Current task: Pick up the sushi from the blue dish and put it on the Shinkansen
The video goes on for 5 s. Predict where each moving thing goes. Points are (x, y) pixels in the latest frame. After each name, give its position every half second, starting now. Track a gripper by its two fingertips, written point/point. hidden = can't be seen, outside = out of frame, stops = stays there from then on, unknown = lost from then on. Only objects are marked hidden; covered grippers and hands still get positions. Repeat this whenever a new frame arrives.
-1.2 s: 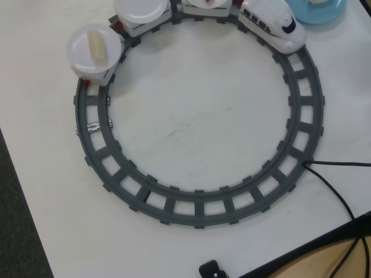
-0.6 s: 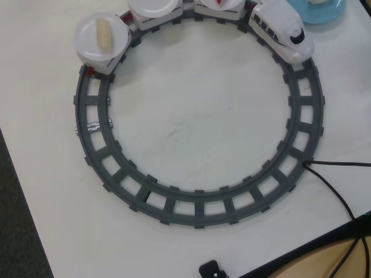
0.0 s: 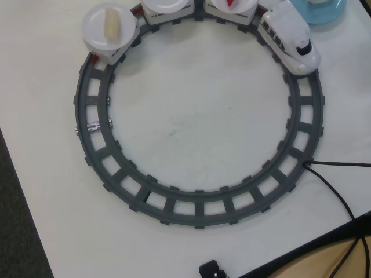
white toy Shinkansen train with plate cars: (202, 21) (210, 21) (219, 23) (228, 24) (237, 27) (246, 31) (255, 36) (262, 42) (268, 48) (274, 55) (278, 62)
red tuna sushi: (231, 0) (242, 1) (252, 2) (261, 5) (271, 9) (279, 14) (288, 22) (294, 31) (300, 39) (305, 49) (309, 59)
cream-coloured sushi: (112, 24) (119, 16) (128, 9) (137, 4) (146, 1) (155, 0) (166, 0) (176, 0) hidden hidden hidden

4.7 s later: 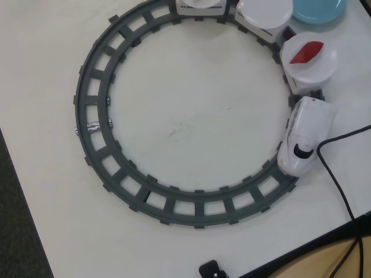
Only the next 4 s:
pink and white sushi: hidden hidden (327, 49) (321, 51) (318, 49) (316, 57) (314, 66) (314, 70) (314, 75)
white toy Shinkansen train with plate cars: (276, 57) (280, 65) (283, 73) (286, 82) (288, 91) (288, 100) (288, 109) (286, 113) (284, 118)
red tuna sushi: (307, 53) (310, 63) (314, 74) (315, 85) (315, 96) (314, 108) (312, 119) (308, 130) (304, 140)
cream-coloured sushi: hidden hidden hidden (235, 0) (245, 0) (255, 2) (266, 5) (274, 12) (283, 20)
white robot gripper: outside outside (323, 39)/(332, 57) (317, 40)/(327, 58) (314, 38)/(324, 56) (312, 45)/(323, 64) (315, 53)/(326, 72) (338, 51)/(345, 69) (361, 50)/(365, 67)

